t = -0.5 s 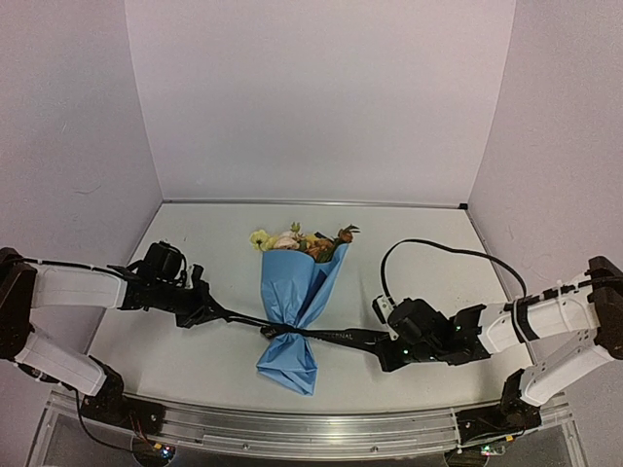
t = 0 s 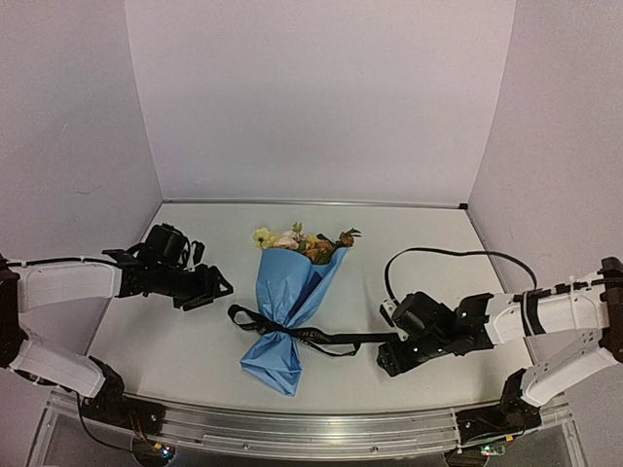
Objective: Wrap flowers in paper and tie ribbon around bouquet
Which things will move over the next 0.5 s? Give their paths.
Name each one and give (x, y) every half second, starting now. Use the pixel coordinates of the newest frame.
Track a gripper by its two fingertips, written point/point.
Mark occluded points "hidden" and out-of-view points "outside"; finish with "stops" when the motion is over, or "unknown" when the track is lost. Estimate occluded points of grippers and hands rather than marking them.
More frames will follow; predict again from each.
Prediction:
robot's left gripper: (211, 298)/(231, 289) (198, 262)/(228, 253)
robot's right gripper: (379, 361)/(403, 350) (388, 320)/(426, 306)

